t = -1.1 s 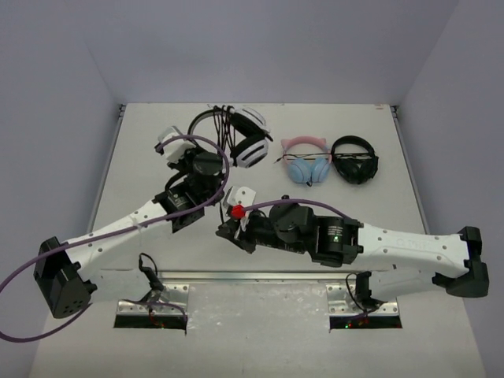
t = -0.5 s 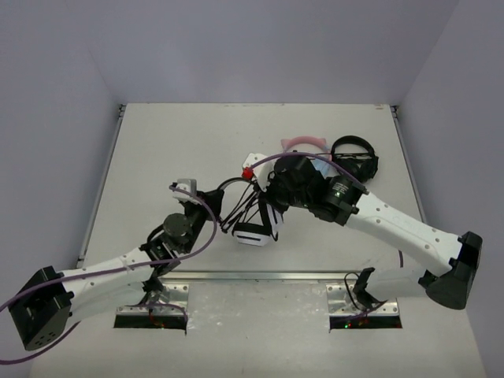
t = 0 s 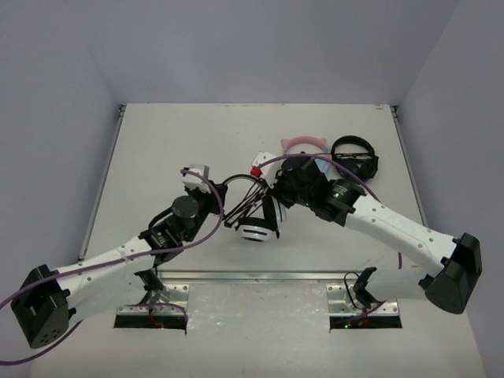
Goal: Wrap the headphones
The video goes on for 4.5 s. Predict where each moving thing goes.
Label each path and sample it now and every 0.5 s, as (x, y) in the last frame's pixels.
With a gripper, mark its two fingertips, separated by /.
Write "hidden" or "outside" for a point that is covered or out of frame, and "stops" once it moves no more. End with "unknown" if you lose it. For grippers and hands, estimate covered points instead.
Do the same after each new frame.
white and black headphones with cable: (254, 209) (257, 212) (257, 203) (250, 191) (269, 198) (305, 219) (314, 224) stops
robot's left gripper: (223, 187)/(225, 188) (233, 185)/(234, 185) (243, 173)/(244, 174) (243, 160)/(243, 161) (260, 169)/(261, 169) (302, 193)/(303, 194) (305, 198)/(309, 201) (289, 169)/(312, 177) (162, 171)/(193, 162) (119, 195)/(151, 184)
robot's right gripper: (274, 190)/(275, 188) (284, 199)/(286, 196) (300, 203)/(314, 189) (321, 192)/(349, 187) (322, 200)/(350, 199) (329, 212)/(356, 210) (329, 222)/(356, 219) (326, 223)/(352, 219) (353, 213)/(386, 209) (374, 228)/(410, 225)

